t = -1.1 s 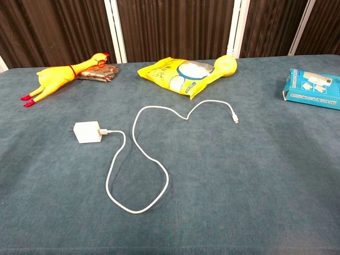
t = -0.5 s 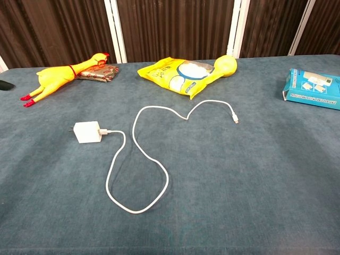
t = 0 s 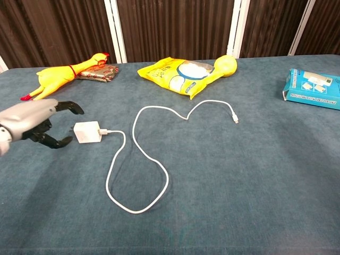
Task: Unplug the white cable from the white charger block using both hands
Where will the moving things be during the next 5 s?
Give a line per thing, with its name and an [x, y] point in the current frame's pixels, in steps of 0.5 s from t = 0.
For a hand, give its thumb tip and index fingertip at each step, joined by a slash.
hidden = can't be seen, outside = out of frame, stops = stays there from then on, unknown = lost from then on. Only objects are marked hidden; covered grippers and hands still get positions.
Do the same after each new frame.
white charger block: [87, 132] [87, 132] [89, 132] [97, 125] [105, 114] [108, 110] [108, 108] [107, 108] [107, 109] [106, 108] [105, 106]
white USB cable: [148, 155] [148, 155] [148, 155] [150, 152] [152, 148] [153, 147] [153, 146] [153, 146] [153, 147] [154, 146] [157, 144]
left robot hand: [72, 138]/[83, 113] [86, 140]/[94, 122] [93, 135]/[97, 121] [102, 128]/[103, 112] [110, 117]/[112, 100] [113, 113]/[115, 95] [112, 112]/[115, 93] [112, 112]/[114, 93] [112, 113]/[114, 94] [111, 112]/[114, 94] [110, 109]/[113, 91]
right robot hand: outside outside outside [320, 106]/[297, 39] [236, 99]/[224, 58] [154, 101]/[152, 84] [133, 105]/[134, 96] [127, 107]/[130, 99] [124, 108]/[128, 101] [125, 107]/[130, 101] [133, 103]/[137, 98]

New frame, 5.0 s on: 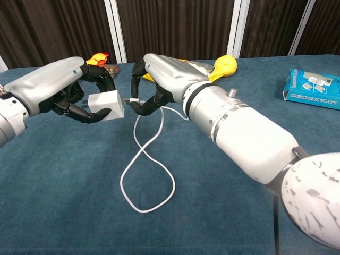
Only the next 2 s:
white charger block: [106, 106] [92, 104] [72, 132] [80, 140] [82, 141]
white USB cable: [156, 144] [169, 139] [188, 132] stops
left robot hand: [111, 109]/[114, 91] [97, 108]/[100, 91] [76, 136]/[80, 121] [72, 134]/[83, 113] outside
right robot hand: [130, 104]/[135, 98] [168, 96]/[171, 91] [226, 112]/[228, 107] [241, 112]/[231, 86] outside

